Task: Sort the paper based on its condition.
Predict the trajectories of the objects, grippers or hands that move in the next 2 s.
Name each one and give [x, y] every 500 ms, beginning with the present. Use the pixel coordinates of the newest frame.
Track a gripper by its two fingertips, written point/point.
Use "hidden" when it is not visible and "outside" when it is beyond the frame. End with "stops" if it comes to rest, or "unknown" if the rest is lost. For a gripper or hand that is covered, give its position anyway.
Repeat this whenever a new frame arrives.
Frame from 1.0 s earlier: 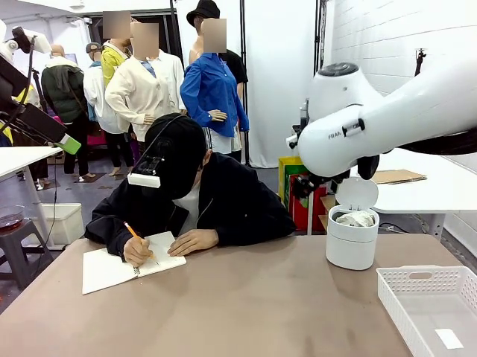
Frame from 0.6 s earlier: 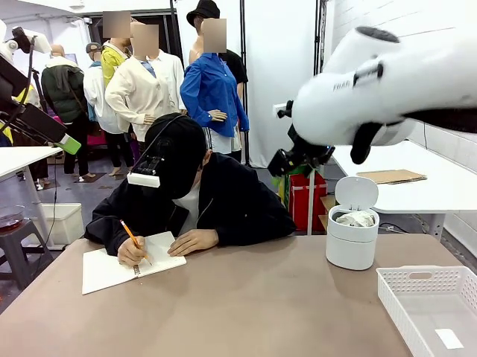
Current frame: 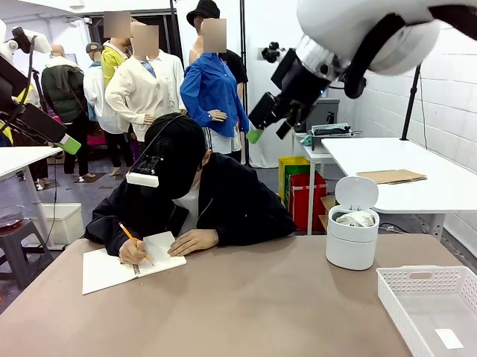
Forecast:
robot's right gripper: [279, 140]/[251, 143] [268, 125]/[241, 125] stops

